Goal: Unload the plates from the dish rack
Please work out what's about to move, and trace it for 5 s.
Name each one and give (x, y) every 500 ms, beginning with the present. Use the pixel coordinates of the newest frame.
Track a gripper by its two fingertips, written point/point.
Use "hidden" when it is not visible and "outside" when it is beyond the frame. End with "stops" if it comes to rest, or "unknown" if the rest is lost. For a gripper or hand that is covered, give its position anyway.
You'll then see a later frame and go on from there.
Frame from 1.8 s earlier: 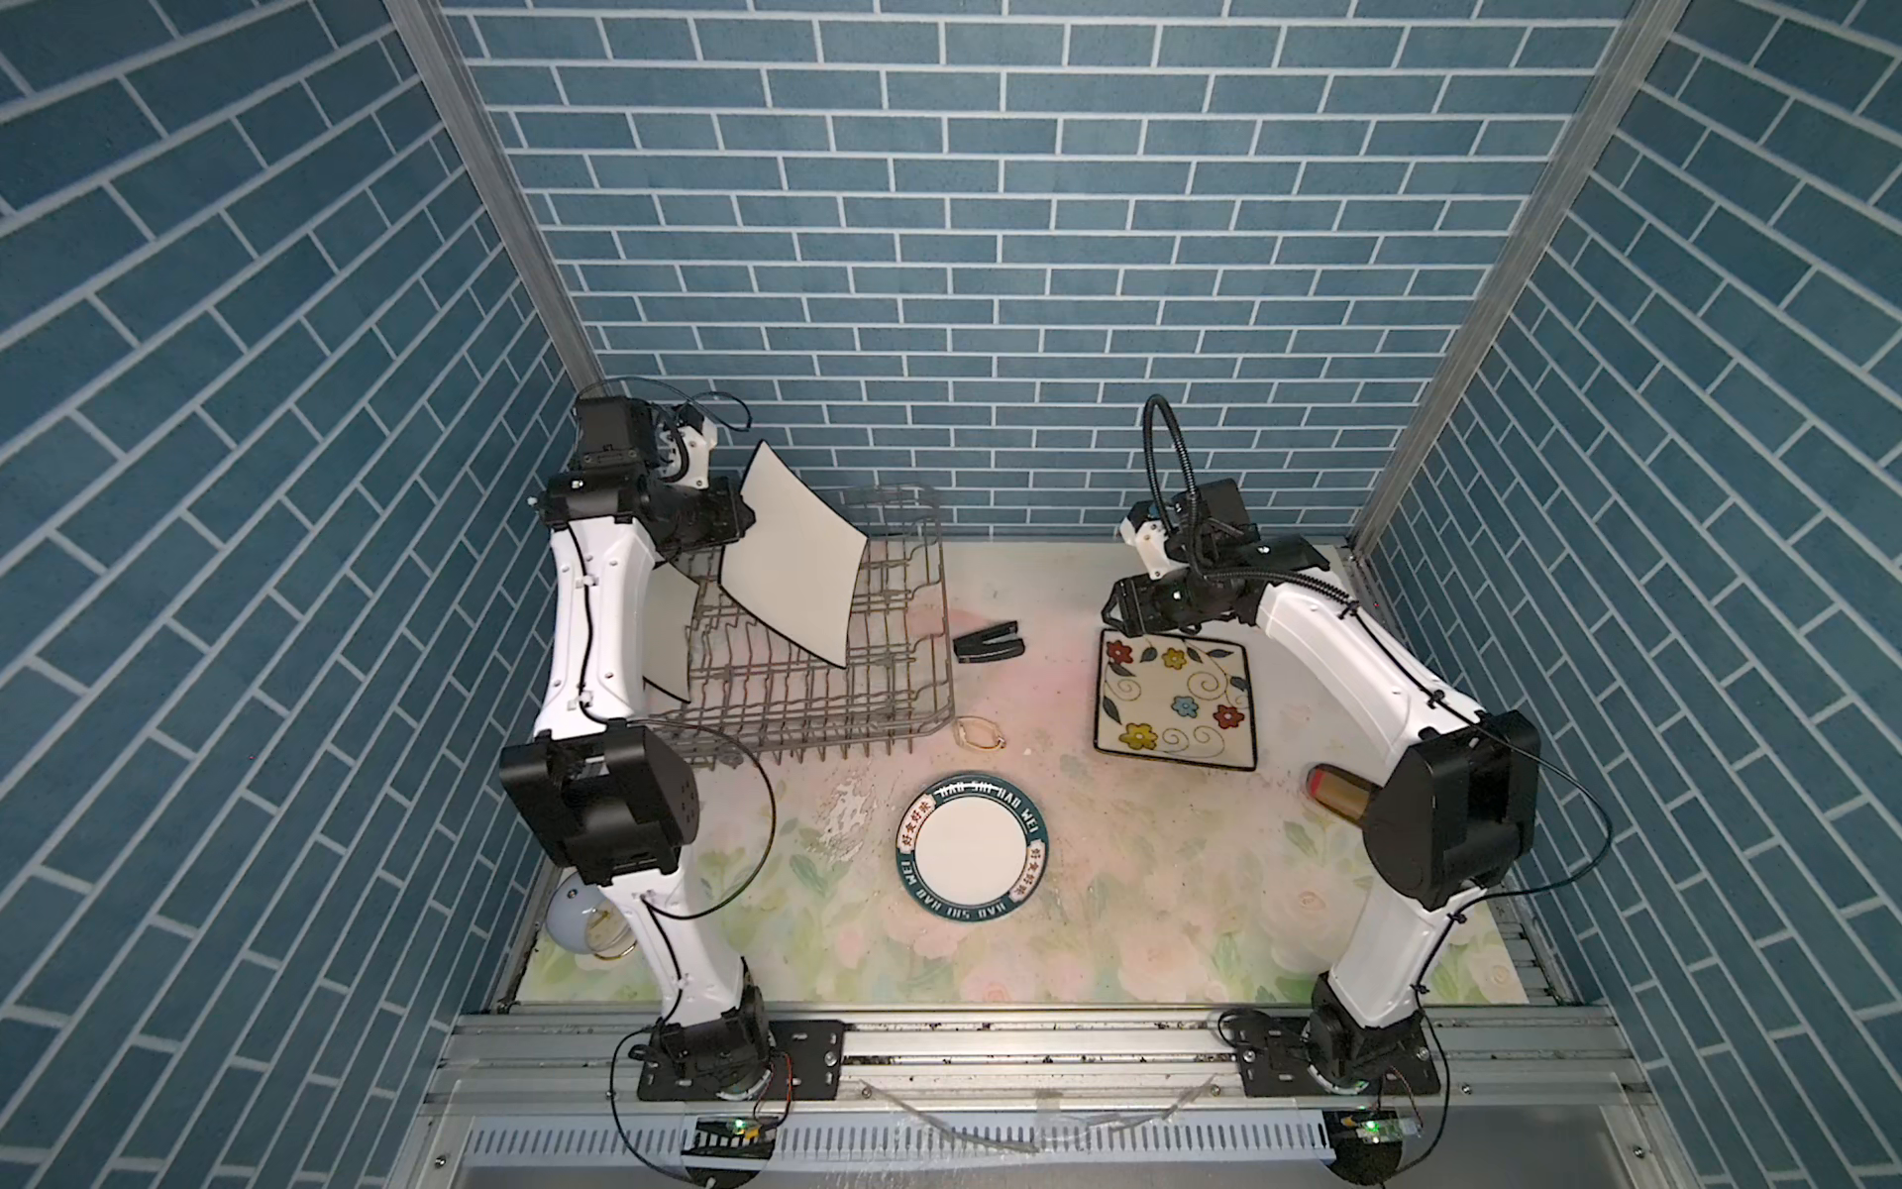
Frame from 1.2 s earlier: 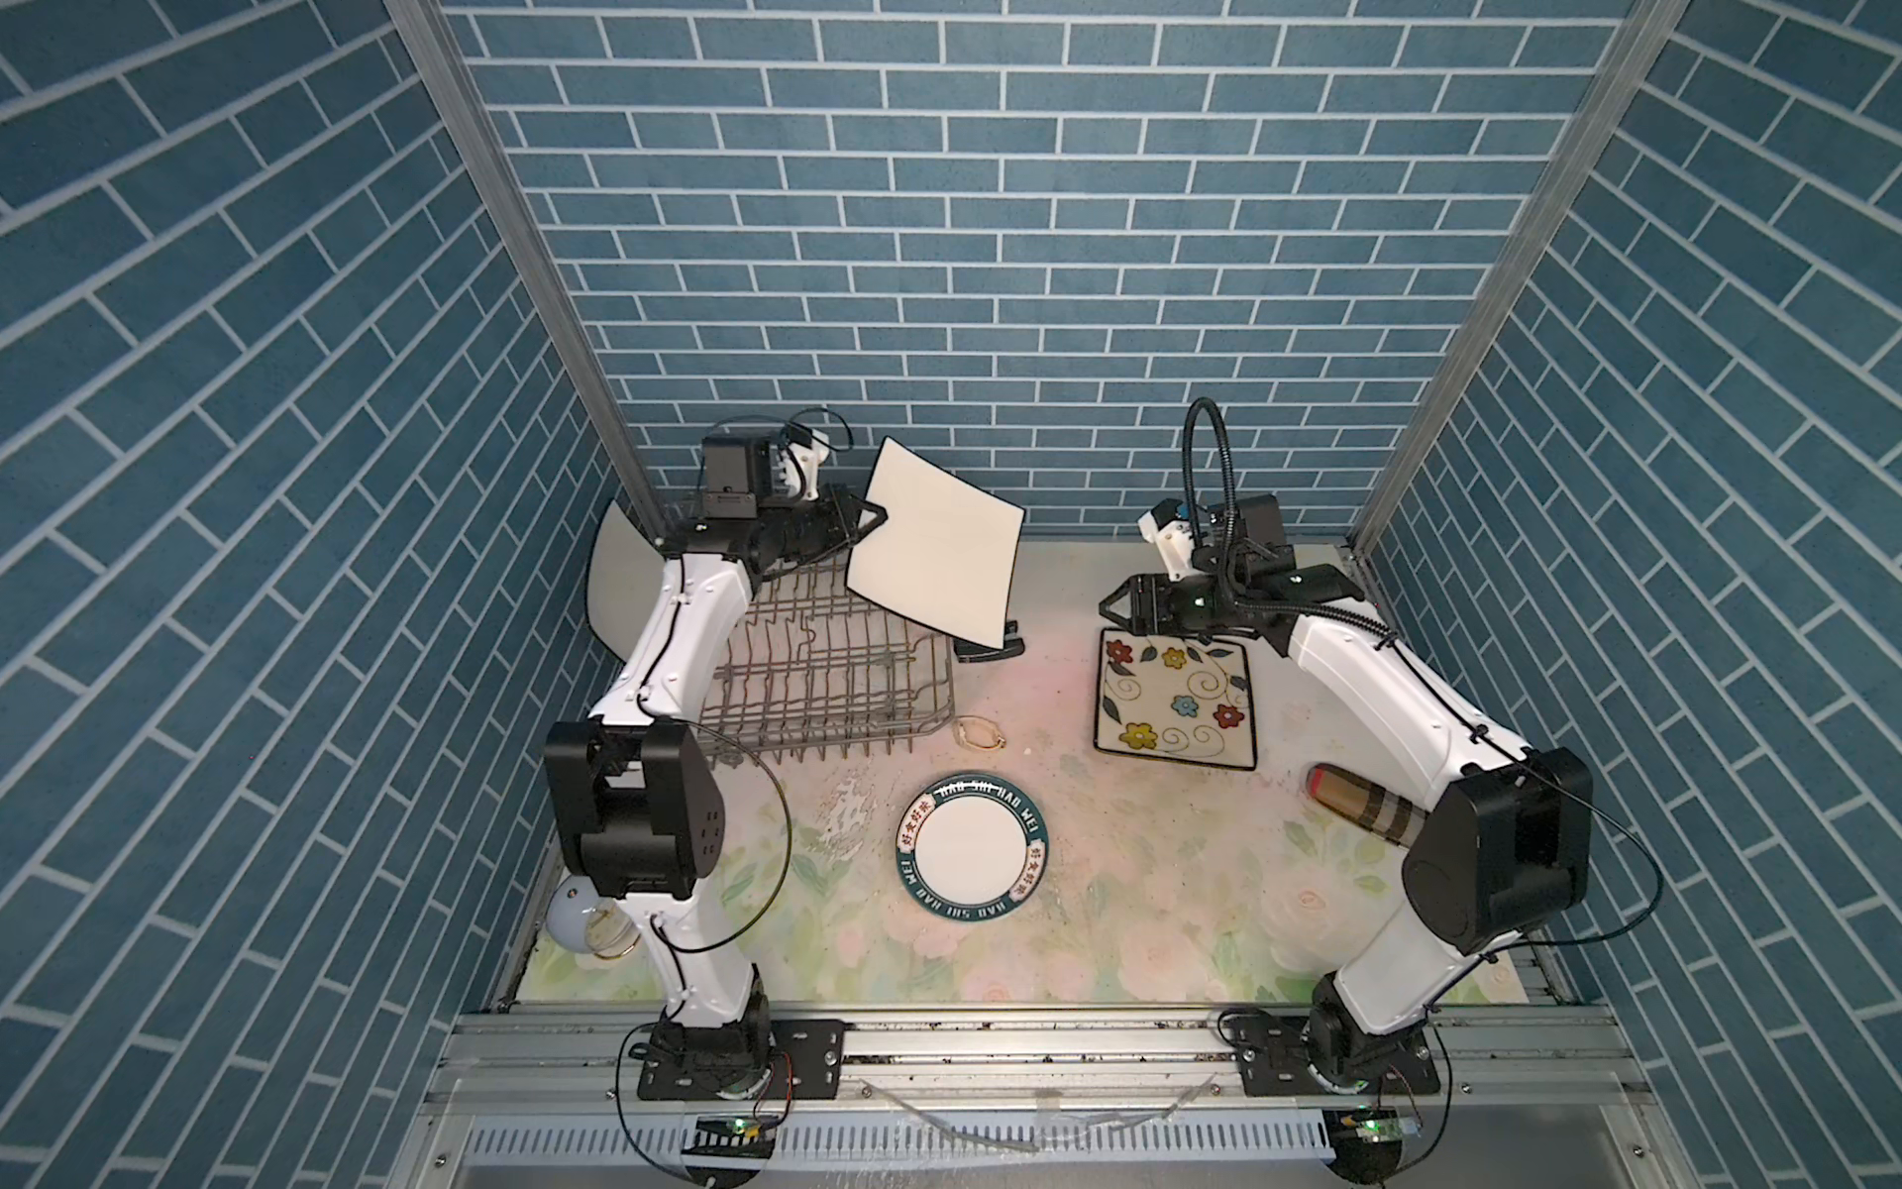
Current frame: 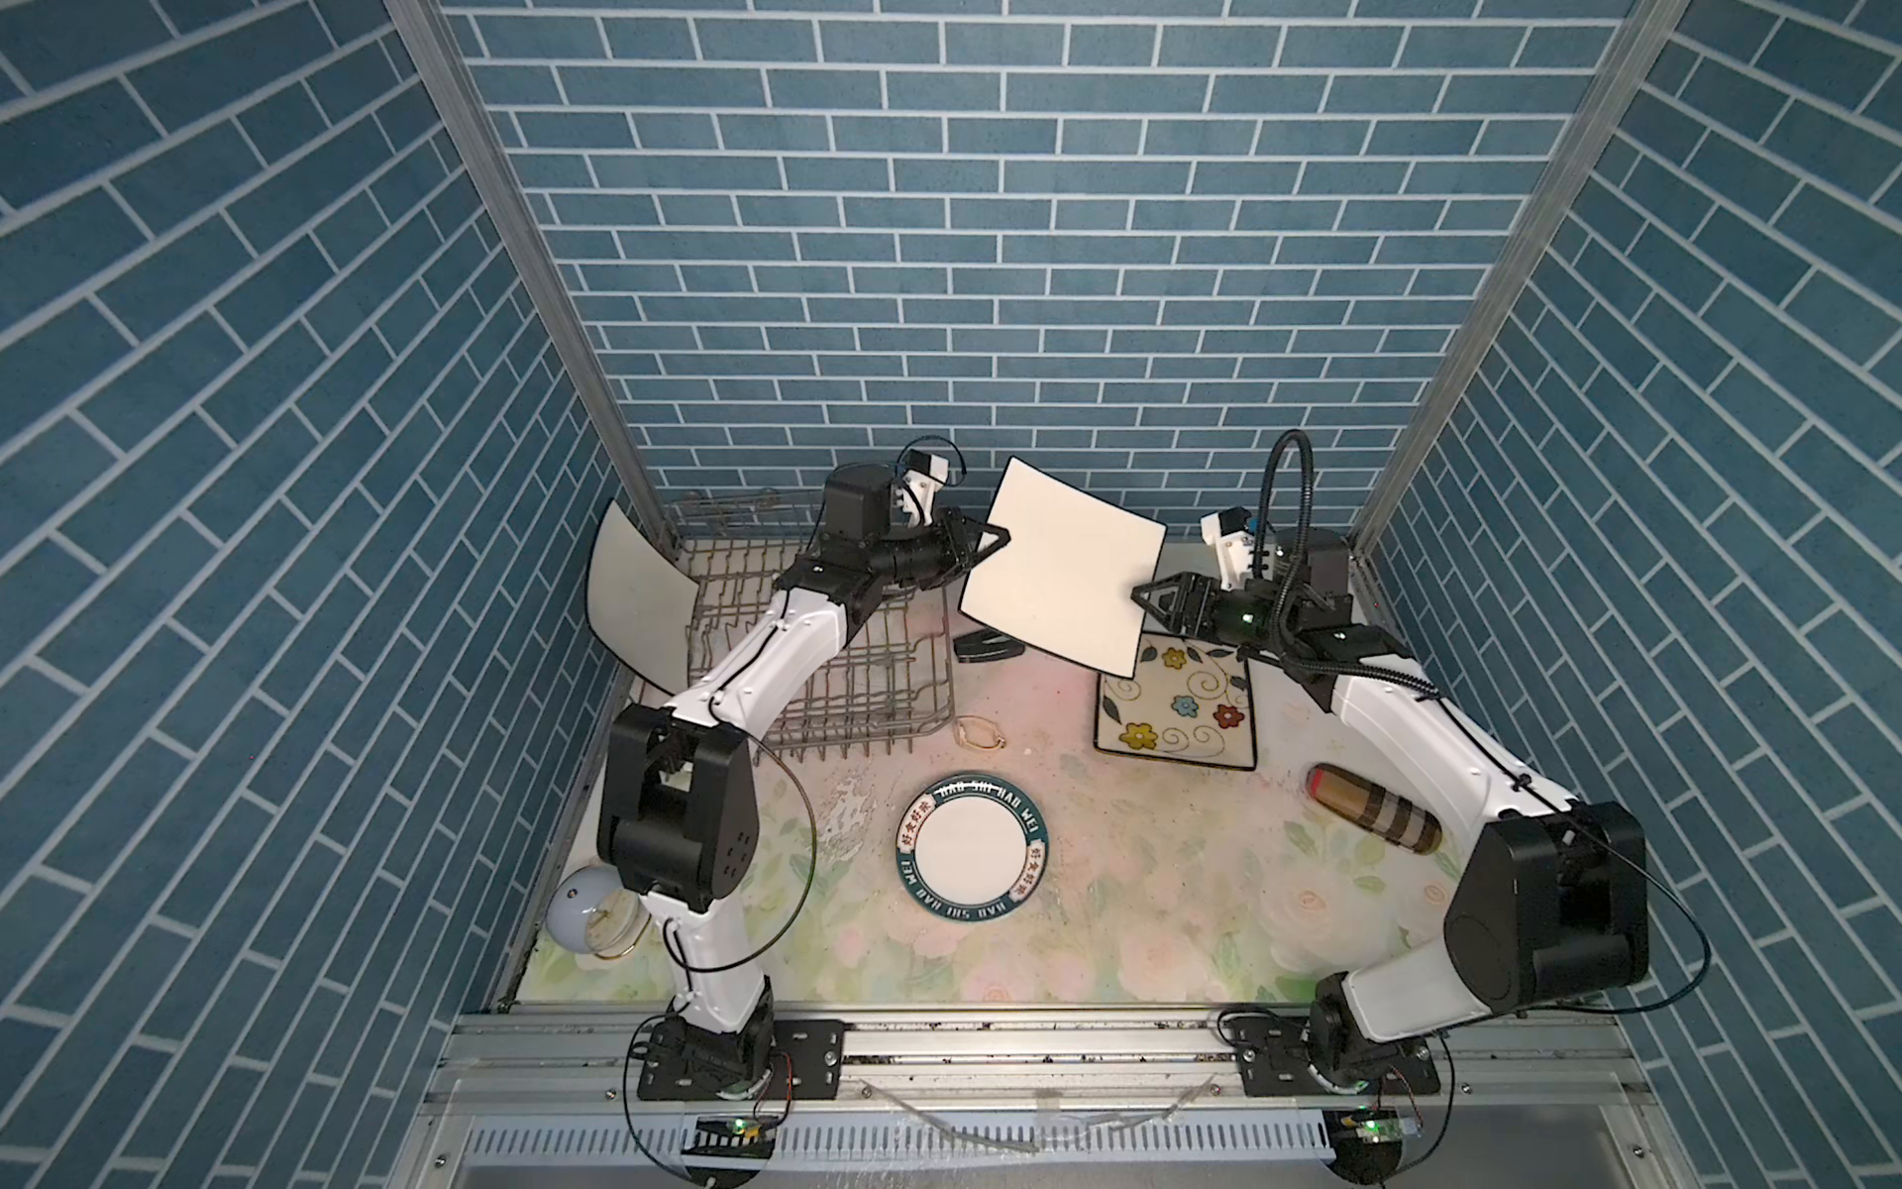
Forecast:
white square plate: (1061, 568) (1092, 568) (1100, 568) (1101, 570) (1117, 583) (1145, 615) (1177, 653) (1190, 674) (1192, 682) stops
robot's left gripper: (1004, 536)/(1008, 533) (1029, 531)/(1032, 528) (1041, 538)/(1044, 535) (1039, 542)/(1042, 539) (1051, 558)/(1062, 549) (1033, 559)/(1047, 550) (973, 534)/(989, 528) (945, 544)/(964, 541) stops
robot's right gripper: (1136, 592)/(1161, 600) (1146, 582)/(1164, 592) (1154, 574)/(1161, 581) (1158, 568)/(1160, 572) (1179, 577)/(1181, 581) (1204, 616)/(1206, 619) (1238, 645)/(1240, 649) (1250, 663)/(1253, 667) (1244, 666)/(1246, 670) (1241, 675)/(1243, 679) (1244, 680)/(1247, 685)

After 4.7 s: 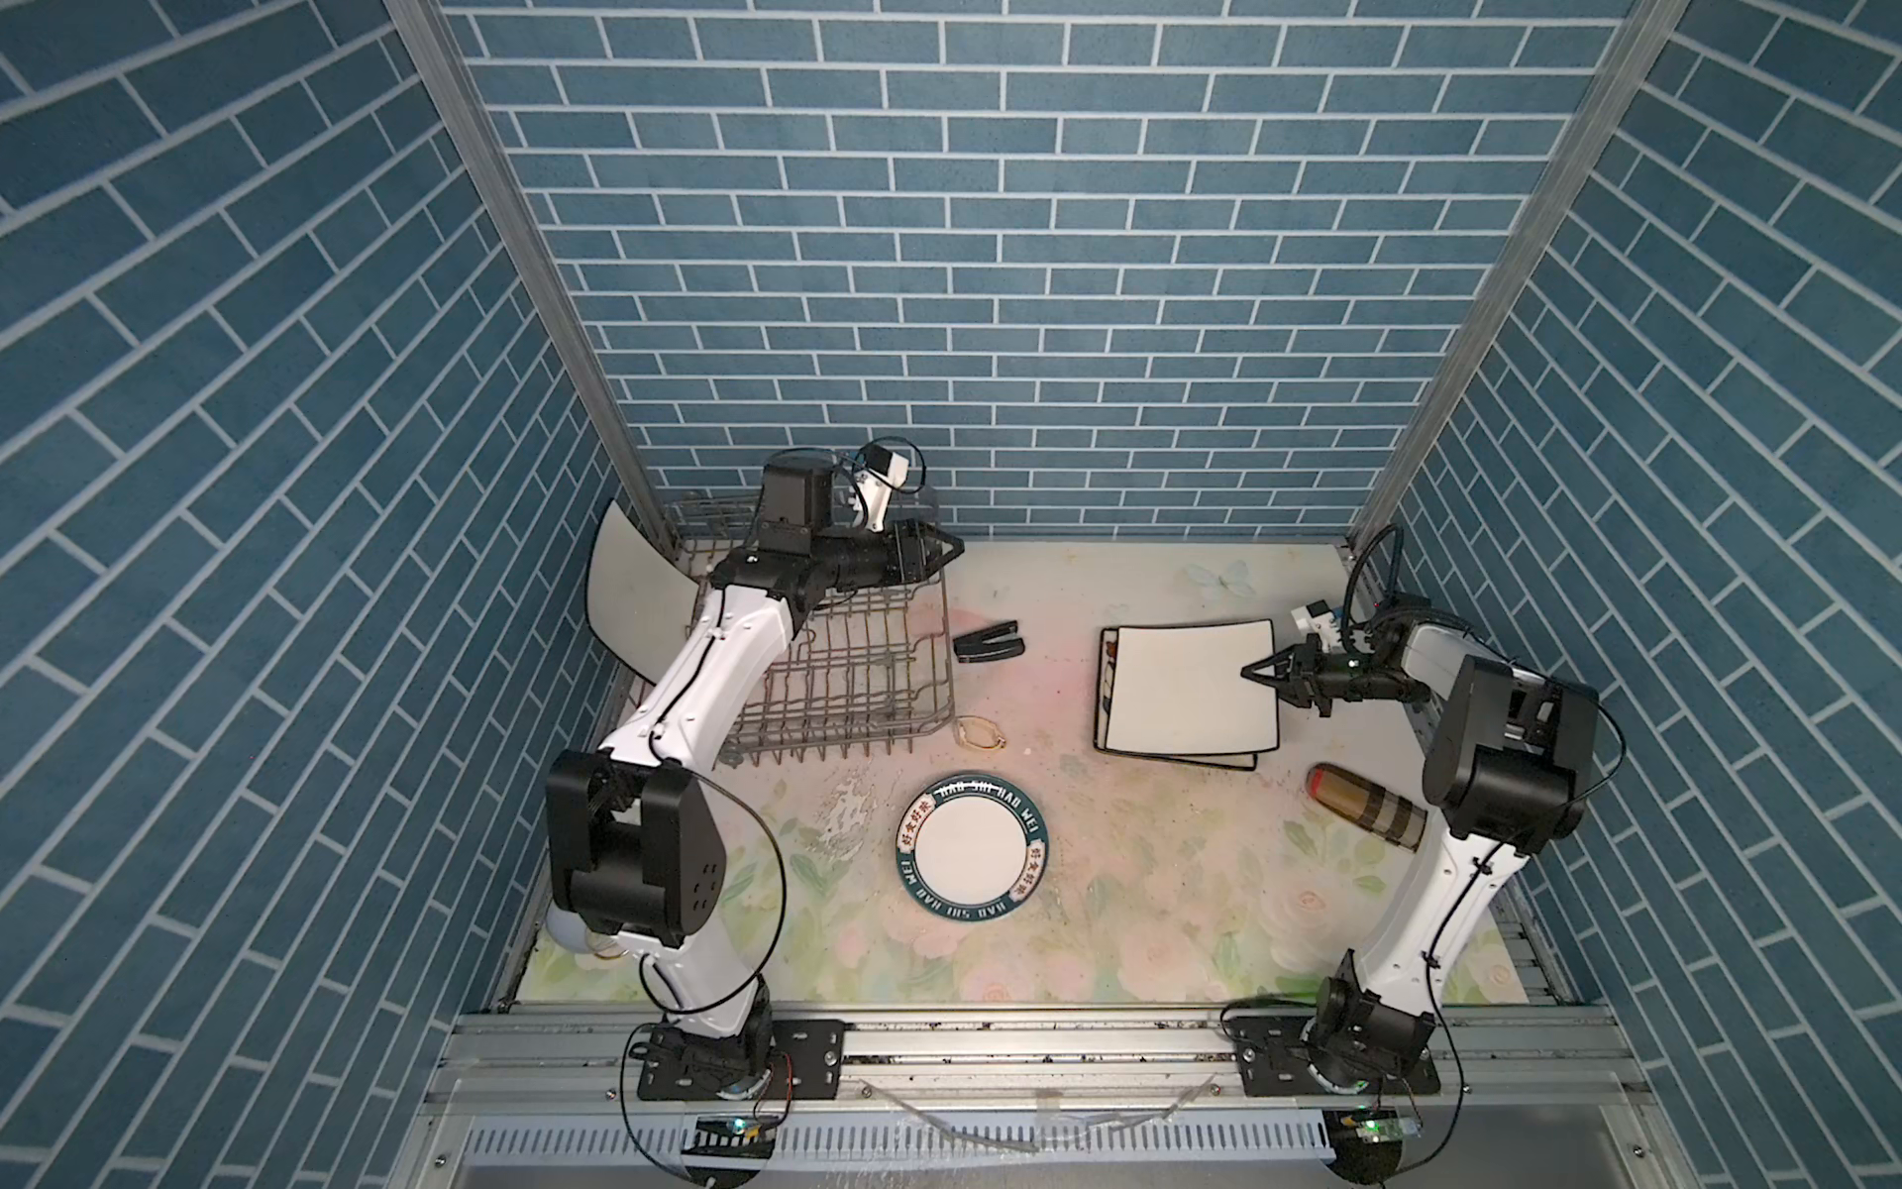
robot's left gripper: (941, 548)/(961, 545) (941, 553)/(961, 549) (941, 558)/(961, 555) (941, 565)/(961, 561) (941, 567)/(961, 563) (938, 570)/(959, 567) (876, 530)/(914, 537) (752, 481)/(814, 494) (647, 445)/(715, 450) (588, 476)/(654, 475) (570, 519)/(633, 514)
robot's right gripper: (1242, 674)/(1244, 678) (1244, 687)/(1249, 694) (1251, 696)/(1259, 705) (1257, 699)/(1265, 707) (1262, 697)/(1265, 700) (1254, 693)/(1257, 696) (1253, 692)/(1260, 698) (1280, 683)/(1297, 690) (1258, 655)/(1282, 657) (1176, 632)/(1200, 629) (1116, 608)/(1138, 604)

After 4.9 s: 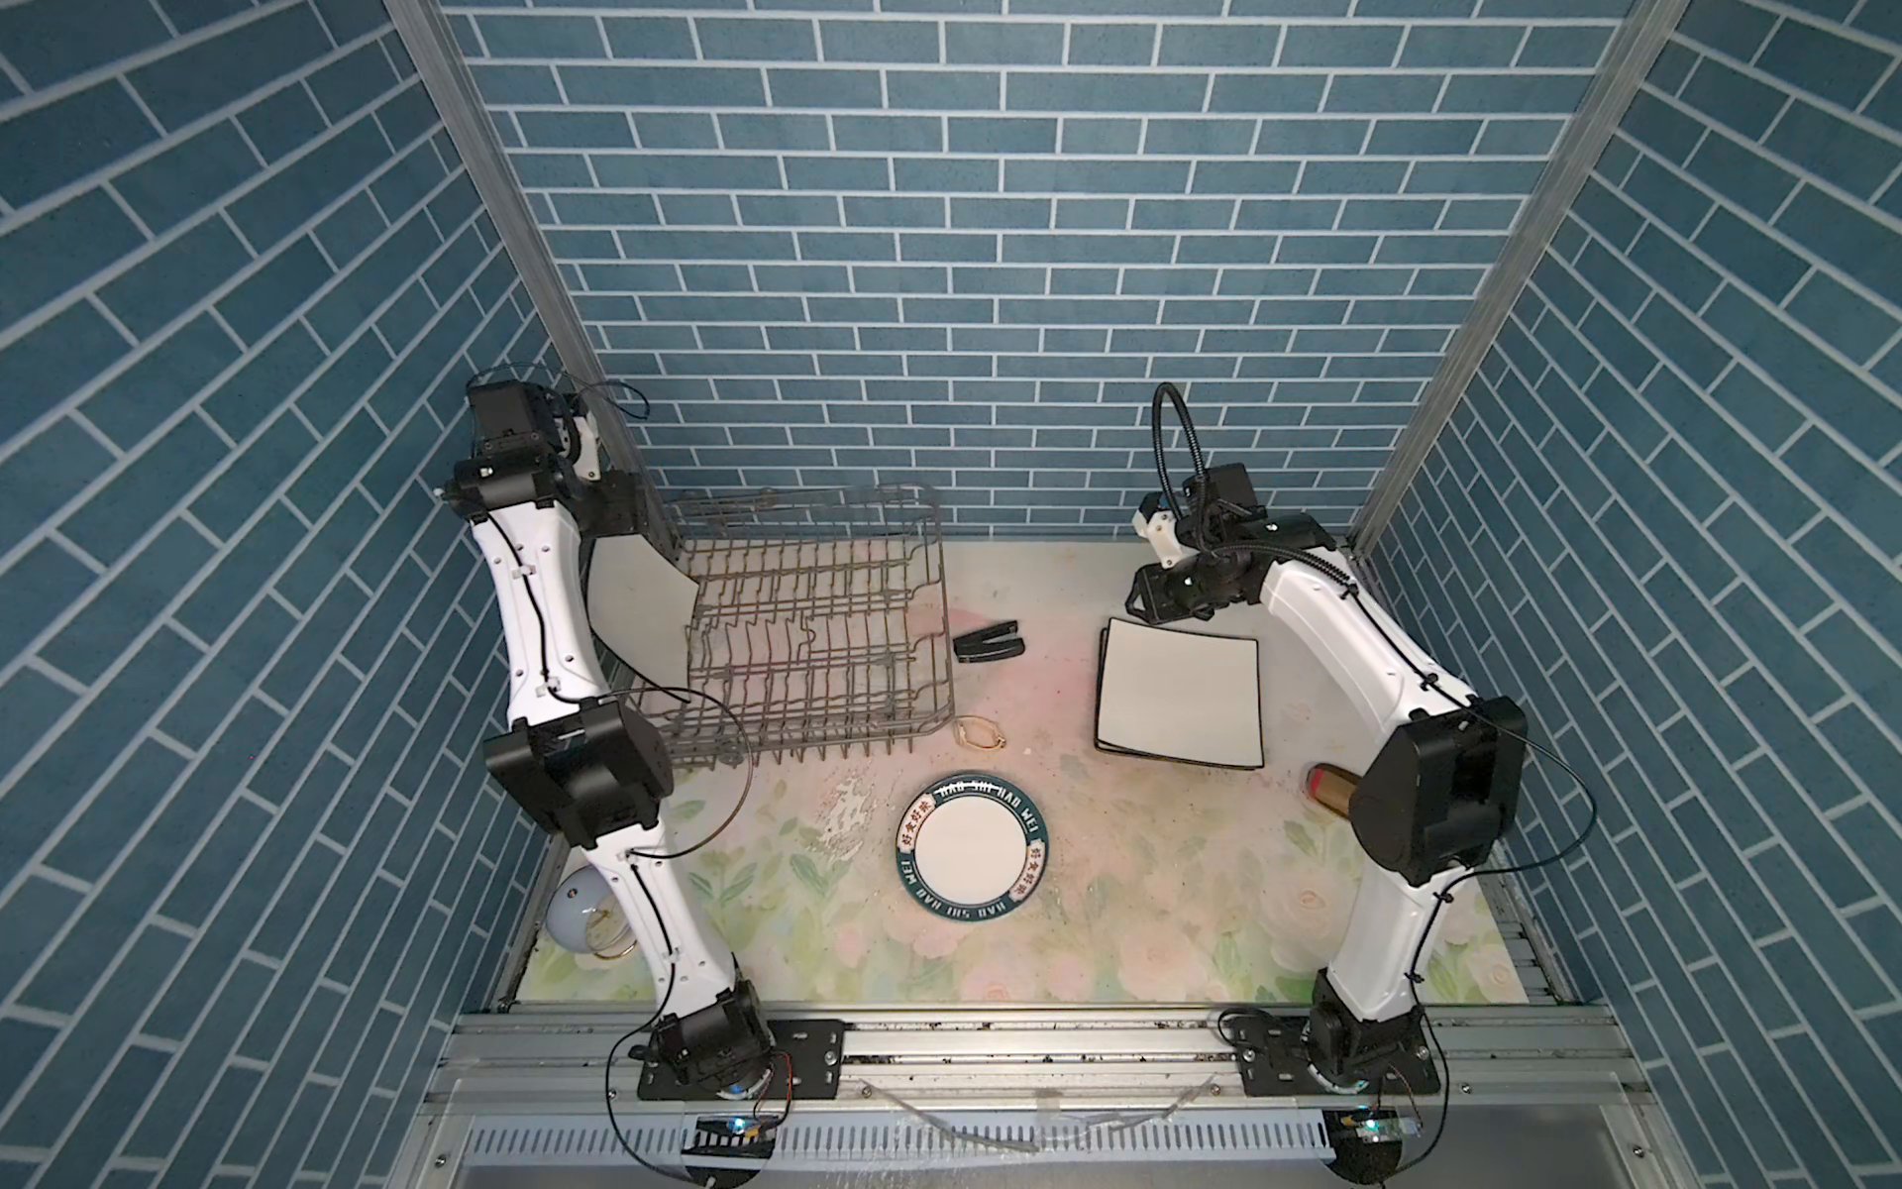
white square plate: (642, 603) (642, 603) (644, 603) (649, 603) (654, 603) (659, 603) (664, 603) (669, 603) (675, 597) stops
robot's left gripper: (577, 515)/(640, 510) (570, 553)/(628, 545) (587, 577)/(638, 569) (608, 581)/(654, 573) (611, 578)/(653, 572) (632, 569)/(675, 565) (644, 567)/(691, 562) (645, 566)/(691, 562) (657, 558)/(708, 554) (658, 546)/(699, 542) (668, 545)/(691, 543)
robot's right gripper: (1127, 609)/(1150, 604) (1083, 595)/(1105, 589) (1070, 586)/(1091, 580) (1072, 586)/(1094, 581) (1075, 589)/(1097, 584) (1076, 591)/(1098, 586) (1077, 593)/(1099, 588) stops

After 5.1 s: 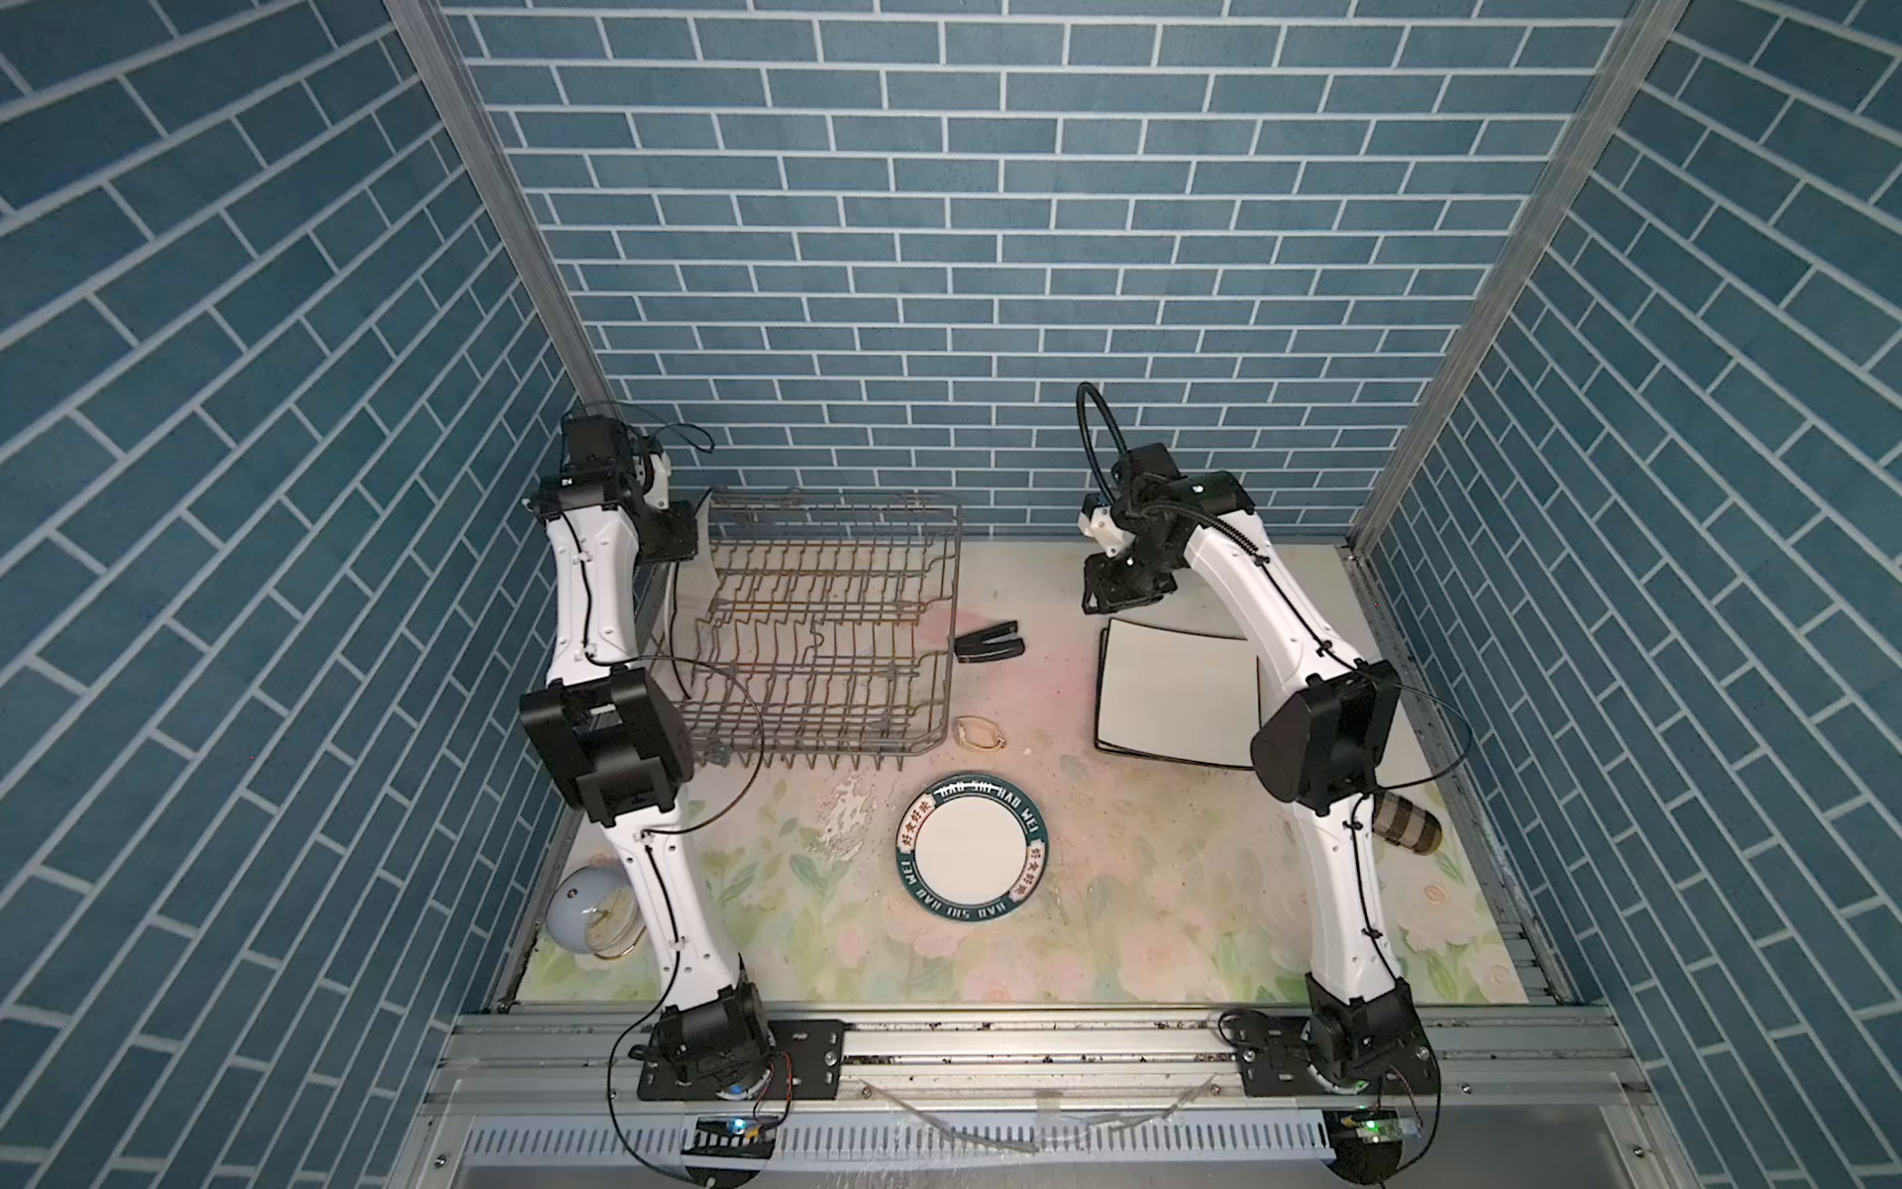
white square plate: (678, 589) (681, 592) (675, 592) (669, 594) (669, 585) (702, 564) (789, 549) (918, 544) (1004, 532) (1040, 538) (1069, 538)
robot's left gripper: (667, 546)/(692, 544) (671, 558)/(696, 556) (665, 559)/(678, 559) (653, 562)/(662, 562) (640, 558)/(650, 558) (656, 530)/(666, 529) (742, 532)/(749, 528) (872, 529)/(878, 525) (953, 517)/(958, 514) (989, 523)/(993, 519) (1018, 521)/(1022, 517)
robot's right gripper: (1084, 610)/(1107, 604) (1086, 626)/(1109, 621) (1087, 620)/(1110, 615) (1087, 617)/(1109, 612) (1095, 605)/(1118, 599) (1113, 609)/(1135, 603) (1152, 605)/(1175, 602) (1156, 604)/(1176, 606) (1164, 585)/(1180, 592) (1169, 569)/(1182, 577) (1168, 566)/(1180, 575)

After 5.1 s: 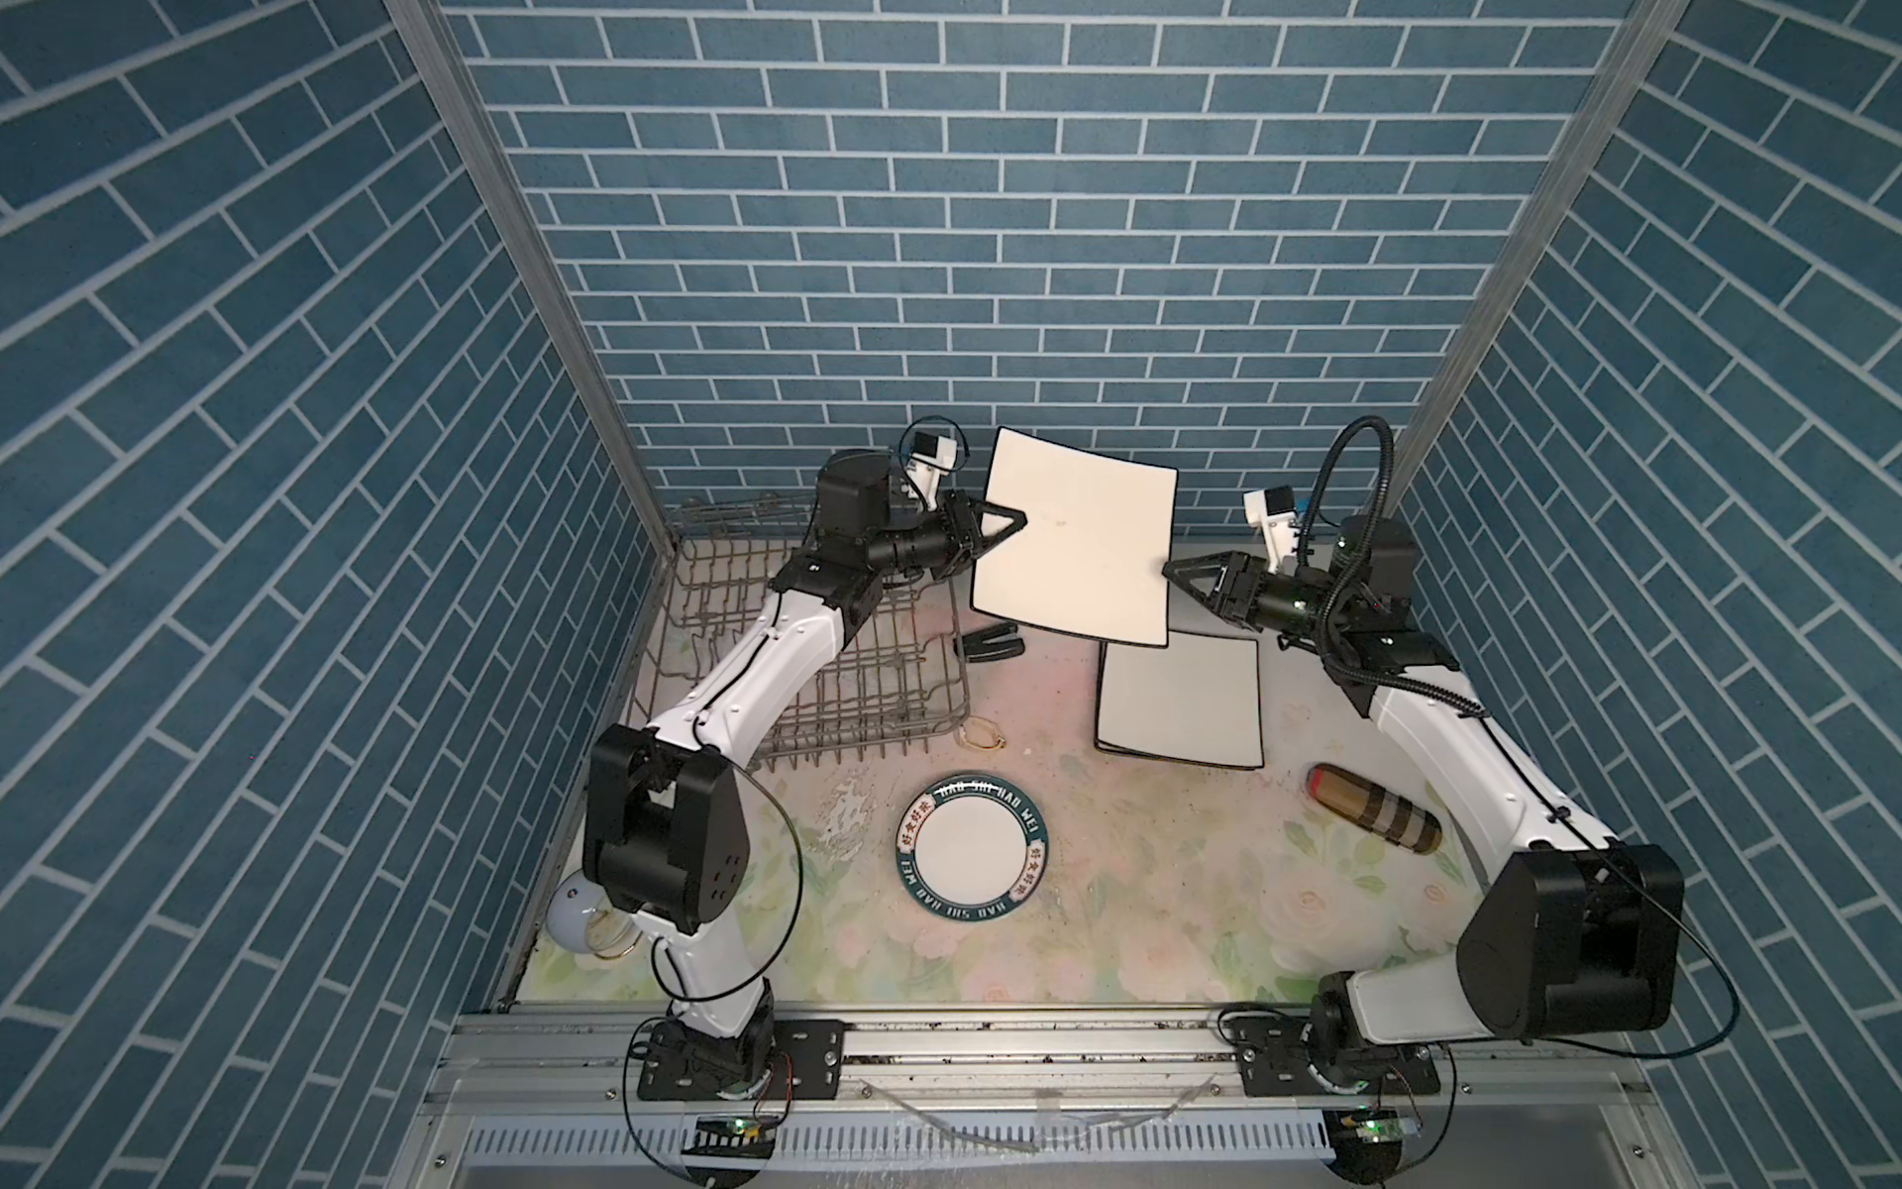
white square plate: (1073, 538) (1103, 550) (1112, 553) (1116, 558) (1129, 568) (1161, 593) (1194, 641) (1186, 675) (1186, 690) stops
robot's left gripper: (1020, 520)/(1024, 516) (1048, 530)/(1052, 526) (1058, 535)/(1061, 531) (1062, 542)/(1065, 538) (1068, 559)/(1076, 548) (1068, 558)/(1076, 545) (1040, 542)/(1049, 531) (1031, 549)/(1040, 538) stops
robot's right gripper: (1168, 567)/(1179, 576) (1166, 569)/(1175, 577) (1173, 569)/(1173, 572) (1176, 575)/(1177, 579) (1192, 575)/(1192, 578) (1224, 592)/(1224, 596) (1253, 644)/(1253, 649) (1244, 680)/(1245, 685) (1240, 697)/(1242, 702) stops

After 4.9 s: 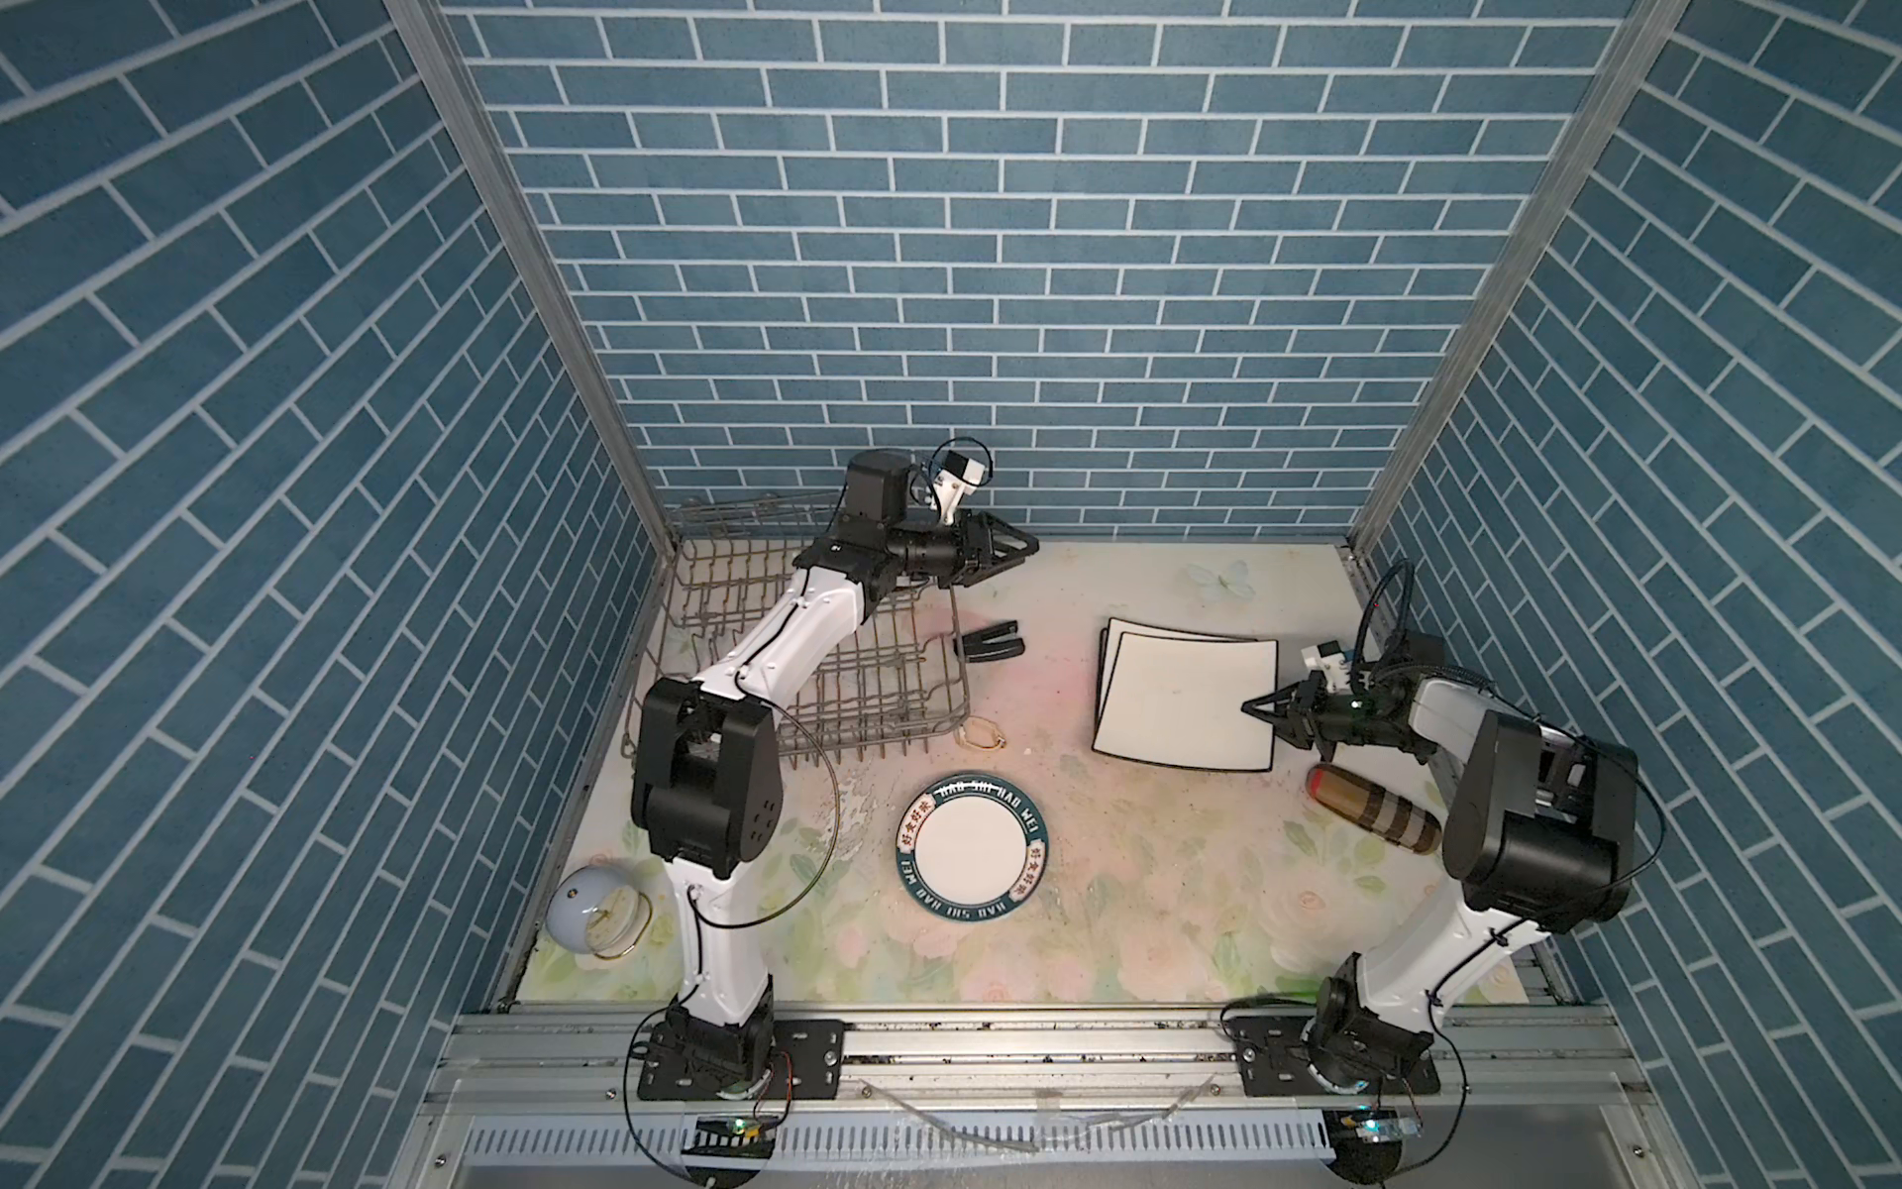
robot's left gripper: (1023, 553)/(1035, 543) (1016, 552)/(1029, 543) (1010, 560)/(1024, 552) (1006, 559)/(1021, 552) (1001, 564)/(1016, 556) (999, 566)/(1013, 559) (995, 570)/(1010, 563) (990, 575)/(1006, 568) (945, 576)/(973, 572) (754, 582)/(825, 581) (676, 624)/(763, 615)
robot's right gripper: (1244, 710)/(1246, 714) (1253, 709)/(1256, 713) (1258, 714)/(1267, 724) (1263, 717)/(1269, 723) (1270, 715)/(1271, 716) (1265, 711)/(1272, 718) (1260, 703)/(1264, 707) (1257, 691)/(1258, 691) (1259, 691)/(1269, 698) (1302, 629)/(1335, 640) (1331, 599)/(1378, 604)

